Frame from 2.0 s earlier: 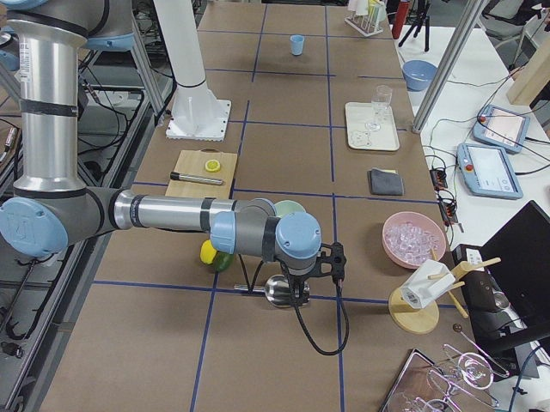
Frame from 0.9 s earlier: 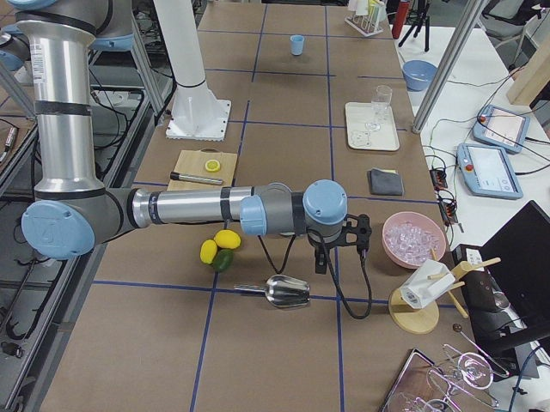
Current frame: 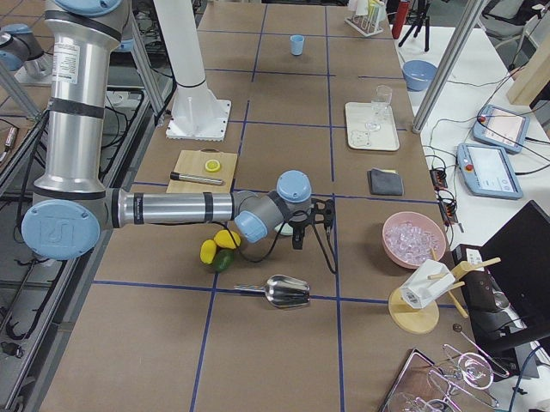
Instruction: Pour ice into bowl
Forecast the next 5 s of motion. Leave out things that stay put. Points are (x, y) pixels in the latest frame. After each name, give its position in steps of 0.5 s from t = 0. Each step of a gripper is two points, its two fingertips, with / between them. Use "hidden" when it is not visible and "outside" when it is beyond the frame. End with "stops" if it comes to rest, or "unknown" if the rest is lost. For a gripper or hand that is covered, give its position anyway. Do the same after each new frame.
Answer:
light green bowl: (287, 217) (287, 217) (287, 217) (287, 209) (286, 198) (293, 166) (300, 133) (303, 111) (299, 102) (298, 98) (297, 96)
right gripper: (297, 250)/(299, 244) (290, 248)/(292, 241) (283, 245)/(286, 239) (281, 236)/(283, 231) (281, 225)/(283, 221) (287, 188)/(289, 186) (293, 152)/(295, 150) (296, 126)/(298, 125) (294, 115)/(296, 113) (292, 111)/(295, 108) (292, 109)/(295, 106)
left gripper: outside outside (299, 17)/(302, 15) (294, 26)/(297, 24) (287, 38)/(290, 35) (284, 42)/(288, 39) (282, 46)/(286, 43) (282, 50)/(287, 47) (287, 53)/(292, 49) stops

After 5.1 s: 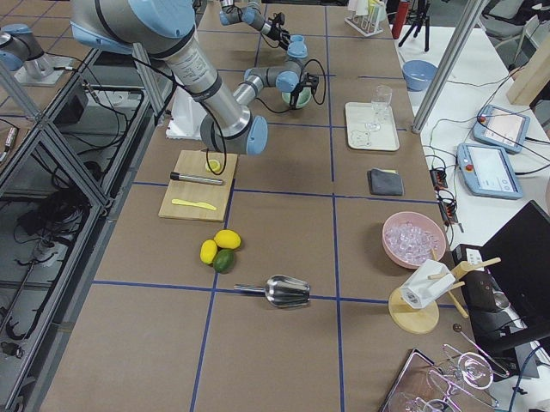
light blue cup: (297, 45) hidden hidden hidden hidden (311, 58) (304, 57) (297, 55) stops
right gripper: (291, 109)/(295, 106) (294, 108)/(297, 104) (297, 106)/(300, 103) (299, 113)/(301, 109) (299, 123)/(302, 119) stops
left gripper: (290, 52)/(296, 47) (293, 51)/(298, 46) (295, 50)/(300, 45) (298, 53)/(303, 48) (302, 58)/(307, 52) (305, 62)/(309, 56) (301, 62)/(304, 56) (298, 63)/(299, 57) stops

